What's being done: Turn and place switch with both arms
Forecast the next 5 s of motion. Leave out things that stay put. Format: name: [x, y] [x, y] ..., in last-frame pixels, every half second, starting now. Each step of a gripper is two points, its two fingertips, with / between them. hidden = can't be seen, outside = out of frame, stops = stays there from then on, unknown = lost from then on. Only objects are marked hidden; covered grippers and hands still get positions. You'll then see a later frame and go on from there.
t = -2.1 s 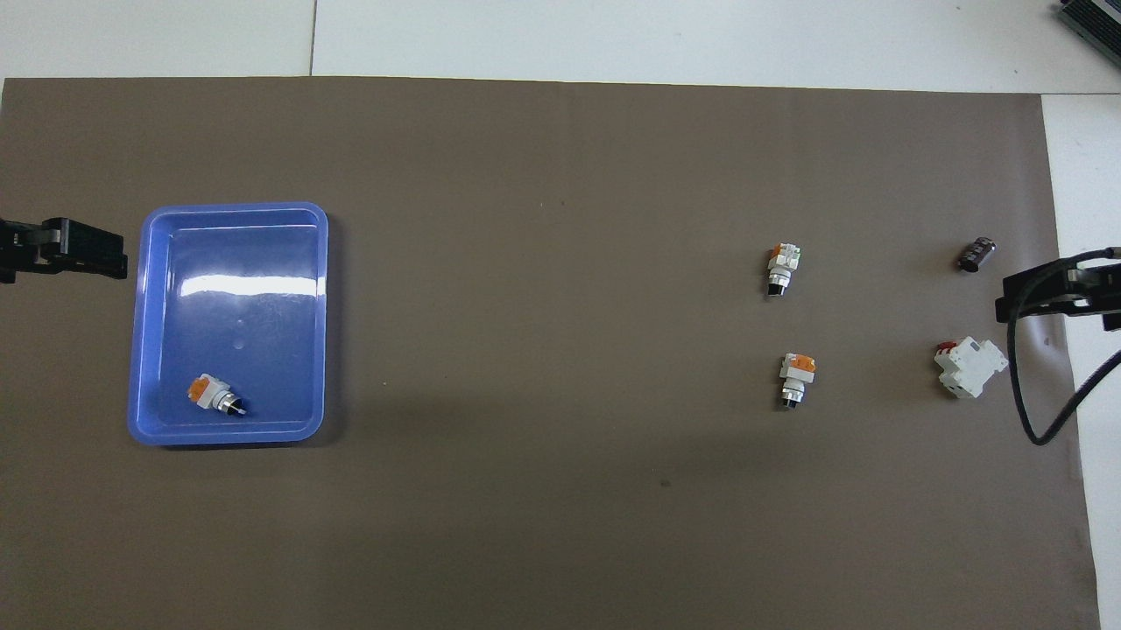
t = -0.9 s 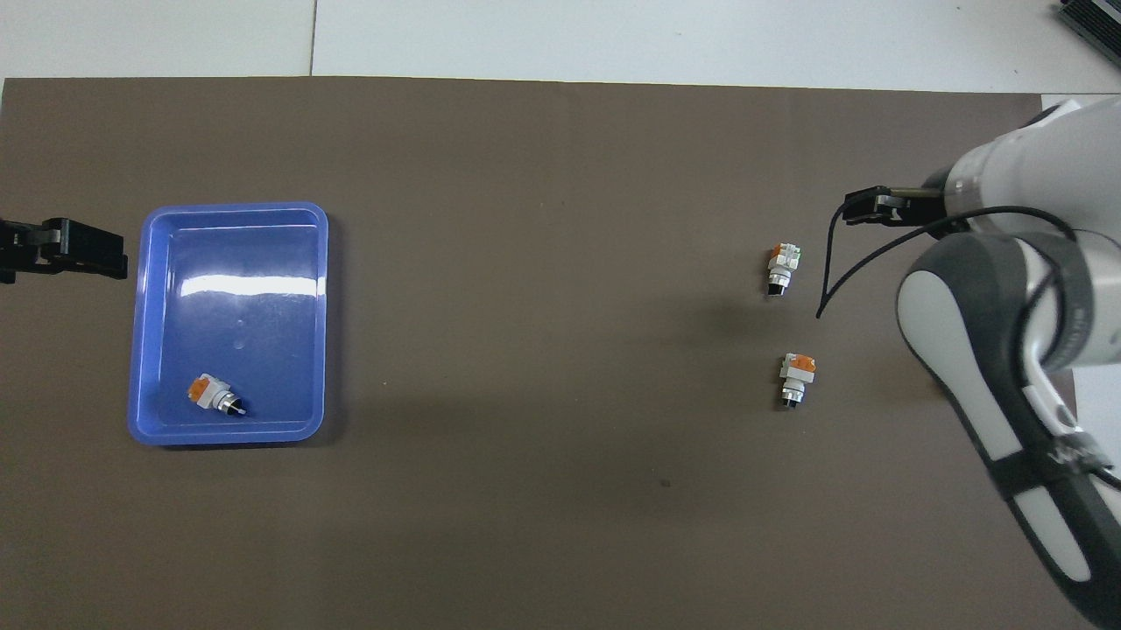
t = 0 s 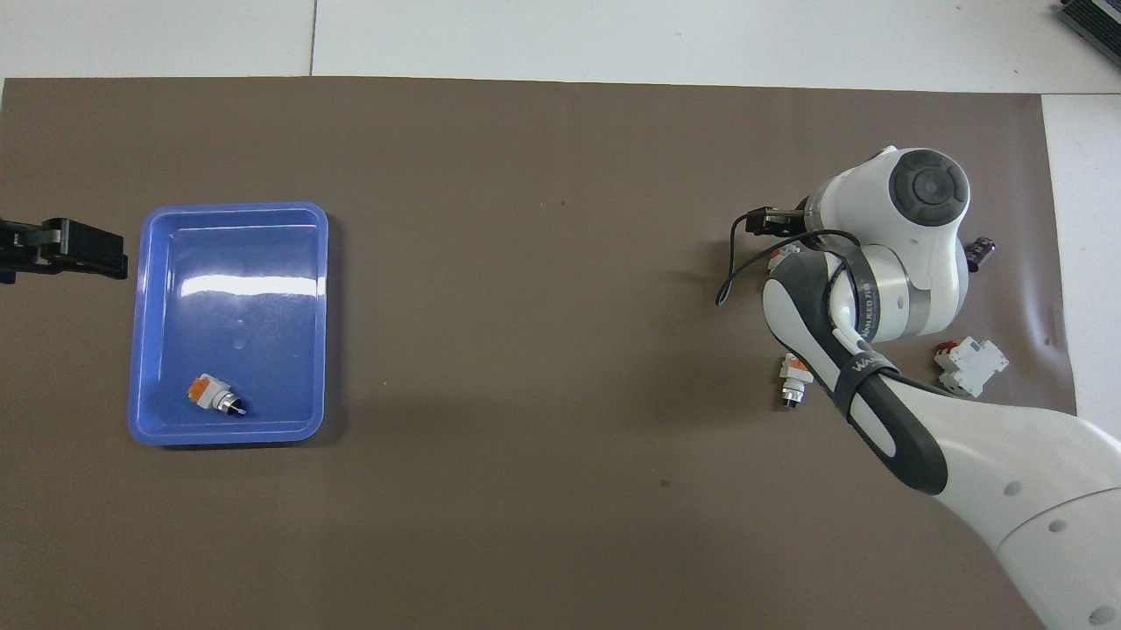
white rotary switch with black knob and green block: [783, 268] [783, 268] [783, 268] [780, 266] [771, 260] [736, 263] [637, 270] [525, 276] [446, 309] stops
robot's left gripper: [114, 266]/[7, 271] [114, 266]/[7, 271] [114, 266]/[7, 271] [114, 266]/[7, 271] [114, 266]/[7, 271] [114, 266]/[7, 271] [122, 267]/[15, 271] [179, 267]/[83, 276] [252, 230]/[187, 288] [332, 229]/[306, 296] [369, 256]/[355, 318]
robot's right gripper: [814, 233]/[755, 227] [807, 244]/[749, 237] [807, 249]/[751, 243] [789, 250]/[768, 248] [784, 235]/[766, 223] [752, 266]/[736, 245] [652, 285]/[645, 257] [540, 286]/[537, 255] [467, 322]/[461, 290] stops

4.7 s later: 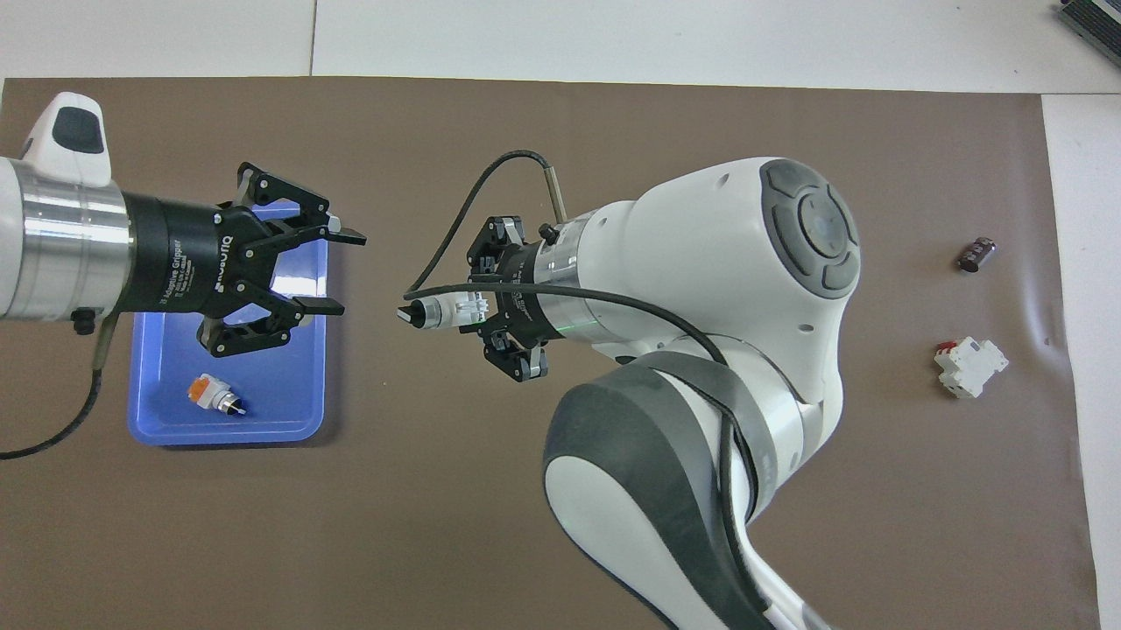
robot's left gripper: [355, 238]/[336, 302] [379, 278]/[365, 339] [392, 299]/[381, 357] [419, 302]/[412, 354] [419, 307]/[414, 344] [416, 305]/[412, 341] [413, 297]/[409, 338] [412, 303]/[411, 322] [416, 307]/[415, 318] stops

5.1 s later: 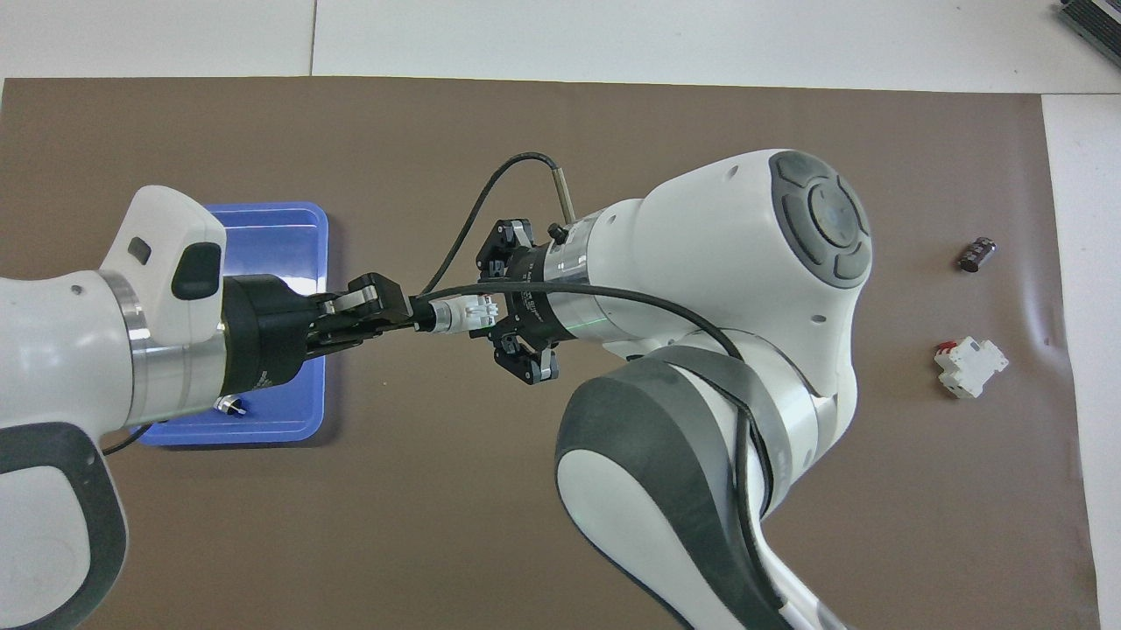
white rotary switch with black knob and green block: [455, 313] [454, 326] [454, 333] [453, 345] [354, 355] [241, 359] [198, 346] [227, 326] [273, 296] [293, 290] [296, 290]
robot's left gripper: [422, 306]/[415, 310] [424, 326]/[416, 326] [423, 331]/[416, 330] [426, 344]/[419, 344] [357, 355]/[351, 356] [198, 356]/[190, 357] [159, 346]/[151, 347] [207, 320]/[199, 321] [237, 314]/[214, 315] [246, 268]/[166, 268] [241, 244]/[152, 245]
robot's right gripper: [474, 329]/[469, 297] [475, 343]/[468, 312] [475, 346]/[467, 315] [479, 352]/[465, 291] [517, 351]/[484, 261] [693, 270]/[635, 201] [874, 234]/[792, 200] [1004, 252]/[912, 241] [1103, 272]/[1008, 266] [1109, 294]/[1015, 285] [1103, 304]/[1009, 295]

